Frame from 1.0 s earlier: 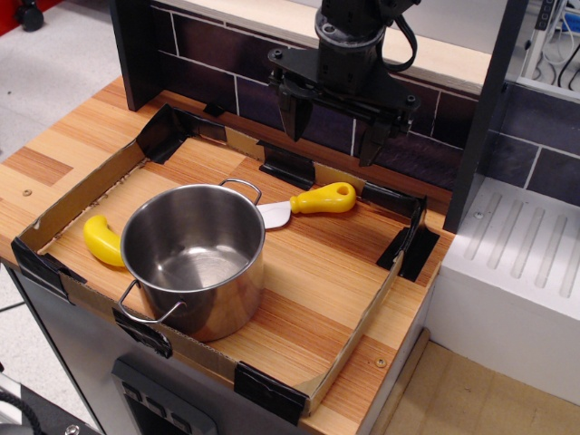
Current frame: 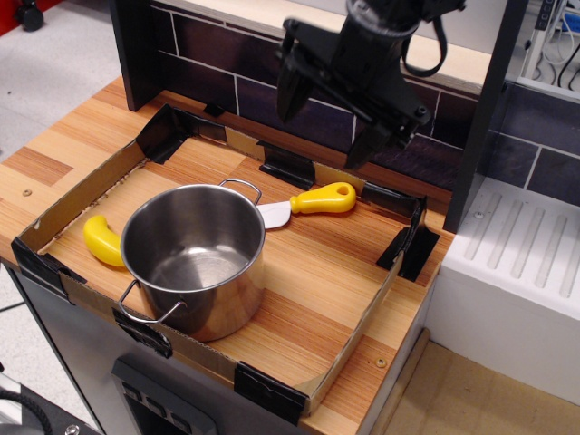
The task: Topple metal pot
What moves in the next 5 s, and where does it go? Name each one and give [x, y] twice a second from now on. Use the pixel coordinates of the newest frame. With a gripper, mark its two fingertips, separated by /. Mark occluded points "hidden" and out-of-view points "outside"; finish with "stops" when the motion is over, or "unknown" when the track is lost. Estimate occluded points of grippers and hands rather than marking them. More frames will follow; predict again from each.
metal pot: [194, 260] [194, 260] [194, 260] [194, 260] [194, 260] [192, 259] [185, 254] [200, 258] [256, 276] [293, 293] [292, 284]
black gripper: [284, 121]/[349, 169] [272, 142]/[326, 200] [256, 183]/[299, 243] [240, 185]/[282, 245] [217, 165]/[264, 221] [208, 176]/[250, 226] [224, 188]/[243, 213] [252, 202]/[266, 214] [295, 208]/[311, 217] [301, 217]/[322, 224] [284, 208]/[314, 219]

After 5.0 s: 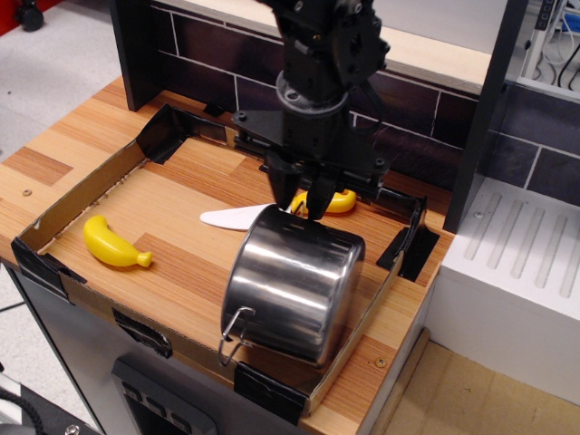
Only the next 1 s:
black gripper: [284, 208]/[314, 219] [256, 184]/[321, 216] [251, 142]/[323, 184]

